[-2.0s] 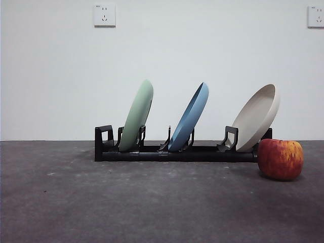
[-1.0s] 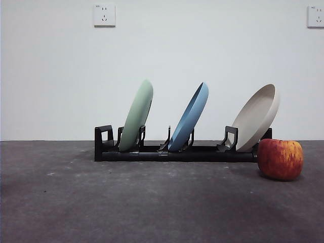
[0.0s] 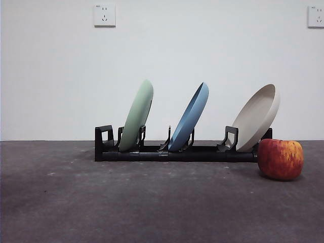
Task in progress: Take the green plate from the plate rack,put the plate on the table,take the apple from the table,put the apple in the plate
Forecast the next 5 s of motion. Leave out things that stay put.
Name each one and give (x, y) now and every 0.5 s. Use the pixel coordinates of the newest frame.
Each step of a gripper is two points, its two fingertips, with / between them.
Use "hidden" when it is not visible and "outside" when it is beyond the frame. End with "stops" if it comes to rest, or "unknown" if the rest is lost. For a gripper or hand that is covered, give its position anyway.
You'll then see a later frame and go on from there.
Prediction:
green plate: (136, 115) (136, 115) (136, 115) (136, 115) (136, 115) (137, 110) (135, 83) (126, 55) (140, 121) (150, 169) (154, 181)
left gripper: outside outside (65, 16)/(84, 0) (118, 67)/(145, 48) (135, 105)/(158, 96) (143, 94)/(149, 96) (139, 58)/(145, 60) (136, 28)/(141, 32) (153, 116)/(164, 120) (161, 177)/(181, 177) (165, 181)/(176, 181)

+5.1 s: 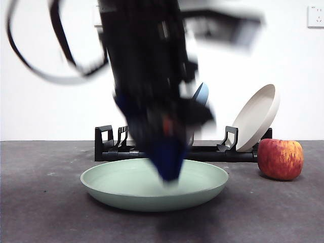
red apple: (280, 159) (280, 159) (280, 159) (280, 159) (279, 151) (217, 108) (175, 156) (173, 163) stops
right gripper: outside (287, 71)/(323, 81) (262, 128)/(307, 138) (251, 160)/(301, 162) (254, 156)/(292, 156) (189, 111)/(230, 112) (147, 162)/(191, 158) (139, 170)/(191, 163) (158, 112)/(210, 117) (240, 20)/(290, 59) outside

